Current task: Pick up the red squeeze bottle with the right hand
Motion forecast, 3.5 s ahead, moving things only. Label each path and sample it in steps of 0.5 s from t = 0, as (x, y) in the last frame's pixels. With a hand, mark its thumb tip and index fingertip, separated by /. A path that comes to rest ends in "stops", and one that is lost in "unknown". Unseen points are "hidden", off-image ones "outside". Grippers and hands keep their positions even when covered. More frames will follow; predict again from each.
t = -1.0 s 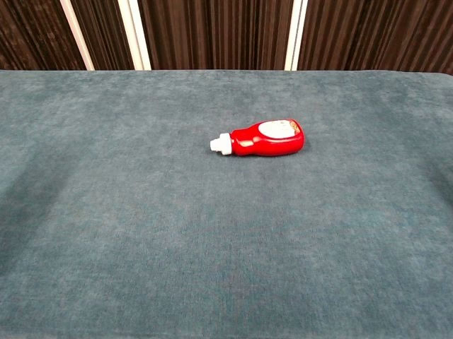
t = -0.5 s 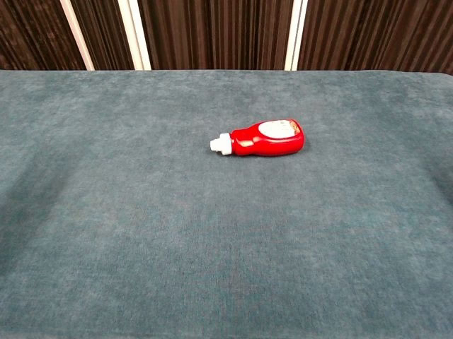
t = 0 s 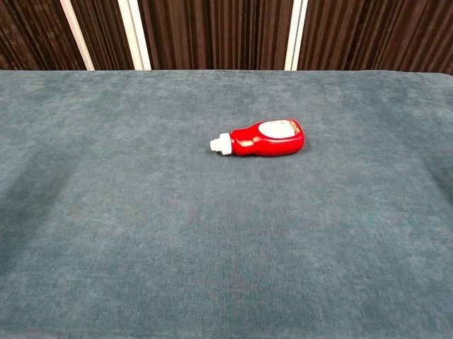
red squeeze bottle: (260, 139) (260, 139) (260, 139) (260, 139) (260, 139) (254, 138) (288, 63) hidden
right robot hand: outside (452, 150)/(427, 93) (372, 149)/(322, 93) (300, 156)/(258, 109) (281, 157)/(251, 126) (273, 156)/(249, 122) (303, 92)/(292, 48) outside

